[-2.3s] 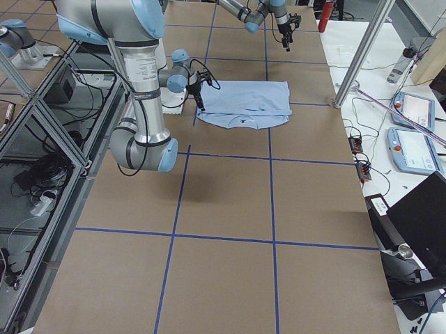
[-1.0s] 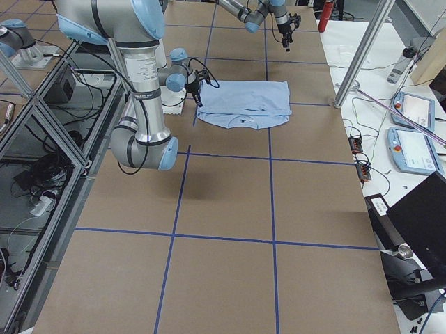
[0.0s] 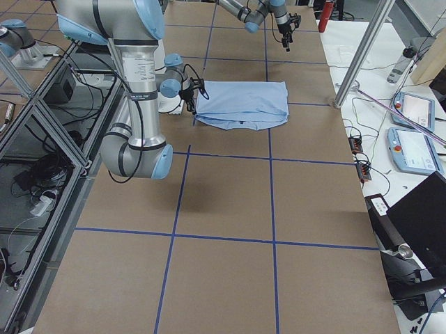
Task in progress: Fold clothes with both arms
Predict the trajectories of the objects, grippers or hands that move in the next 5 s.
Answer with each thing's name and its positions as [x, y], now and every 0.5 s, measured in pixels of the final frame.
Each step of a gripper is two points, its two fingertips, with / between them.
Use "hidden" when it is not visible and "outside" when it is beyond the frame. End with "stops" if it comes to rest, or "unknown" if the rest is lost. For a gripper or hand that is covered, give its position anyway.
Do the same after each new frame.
robot's left gripper: [291, 44]/[288, 52] [291, 44]/[288, 52] [291, 44]/[288, 53] [291, 45]/[288, 53] [291, 45]/[288, 53] [291, 45]/[288, 53] [291, 45]/[288, 53] [290, 45]/[287, 53] [290, 46]/[287, 53] [280, 49]/[277, 56] [245, 60]/[244, 63]
robot's right gripper: [196, 114]/[196, 114] [191, 114]/[191, 114] [204, 103]/[204, 112] [211, 106]/[213, 113] [209, 110]/[209, 113] [208, 111]/[209, 113] [209, 112]/[209, 112] [204, 122]/[204, 122] [206, 116]/[206, 120] [215, 100]/[214, 113] [217, 102]/[214, 117]

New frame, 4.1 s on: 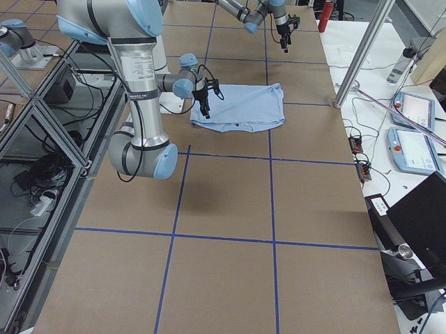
robot's left gripper: [289, 46]/[286, 54] [274, 52]/[272, 57] [237, 62]/[236, 65] [210, 74]/[211, 76] [199, 82]/[200, 83] [195, 86]/[197, 87] stops
robot's right gripper: [208, 112]/[208, 118] [216, 99]/[214, 113] [217, 102]/[214, 117] [219, 103]/[215, 118] [219, 104]/[215, 119] [219, 104]/[215, 119] [219, 104]/[215, 119] [217, 108]/[210, 122] [210, 114]/[201, 126] [206, 116]/[197, 126] [205, 118]/[198, 128]

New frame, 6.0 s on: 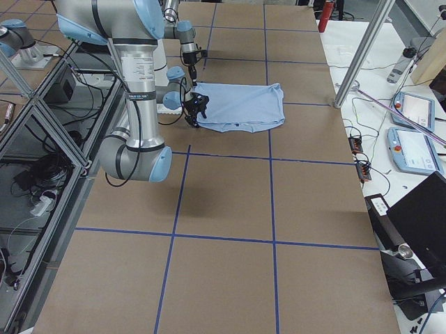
light blue shirt: [238, 108] [239, 108] [239, 107] [239, 106] [237, 104] [235, 101] [235, 99] [239, 100] [243, 101] stops
robot's left gripper: [195, 87]/[195, 87] [195, 87]/[195, 87] [195, 87]/[195, 87] [195, 83]/[195, 83] [190, 63]/[190, 63] [197, 52]/[197, 52] [218, 57]/[218, 57] [232, 64]/[232, 64] [246, 72]/[246, 72] [250, 78]/[250, 78] [254, 75]/[254, 75]
robot's right gripper: [205, 119]/[199, 127] [205, 120]/[200, 125] [204, 121]/[204, 121] [204, 117]/[204, 117] [203, 102]/[203, 102] [206, 92]/[205, 92] [228, 94]/[228, 95] [249, 104]/[249, 104] [258, 108]/[257, 109] [259, 111]/[259, 112] [263, 111]/[262, 114]

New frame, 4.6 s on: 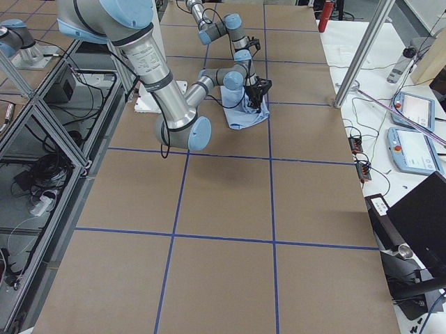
robot's left gripper: [251, 78]/[251, 78] [255, 73]/[255, 75] [256, 65]/[257, 71] [256, 64]/[257, 71] [256, 64]/[257, 71] [257, 64]/[257, 70] [257, 64]/[257, 70] [257, 64]/[257, 71] [252, 70]/[252, 77] [251, 76]/[251, 78] [257, 74]/[257, 75]
robot's right gripper: [260, 112]/[260, 113] [264, 108]/[261, 113] [258, 97]/[253, 108] [246, 99]/[245, 109] [244, 103]/[246, 112] [250, 105]/[252, 113] [267, 105]/[268, 114] [293, 104]/[293, 113] [300, 98]/[301, 109] stops

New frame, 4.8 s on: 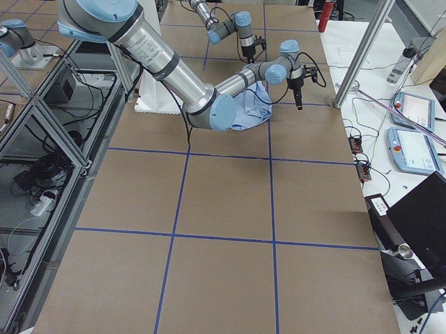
robot's left gripper: [253, 76]/[253, 76] [263, 75]/[263, 75] [269, 73]/[269, 75] [268, 68]/[270, 74] stops
robot's right gripper: [299, 99]/[300, 110] [298, 100]/[300, 110] [291, 96]/[291, 106] [269, 94]/[267, 104] [255, 100]/[254, 107] [250, 103]/[250, 108] [249, 105]/[249, 108] [253, 106]/[253, 106] [269, 105]/[269, 105] [279, 108]/[279, 108] [288, 100]/[289, 106]

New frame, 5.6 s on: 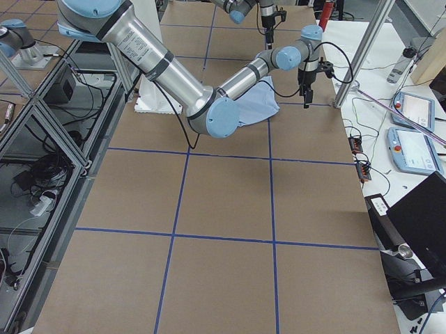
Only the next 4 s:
robot's left gripper: [272, 45]/[270, 50] [277, 8]/[272, 16] outside outside outside outside stops
robot's right gripper: [301, 97]/[305, 108] [296, 128]/[304, 143] [265, 164]/[270, 184] [232, 191]/[232, 215] [208, 206]/[205, 230] [207, 206]/[204, 231] [207, 204]/[205, 229] [210, 201]/[208, 226] [211, 200]/[210, 225]

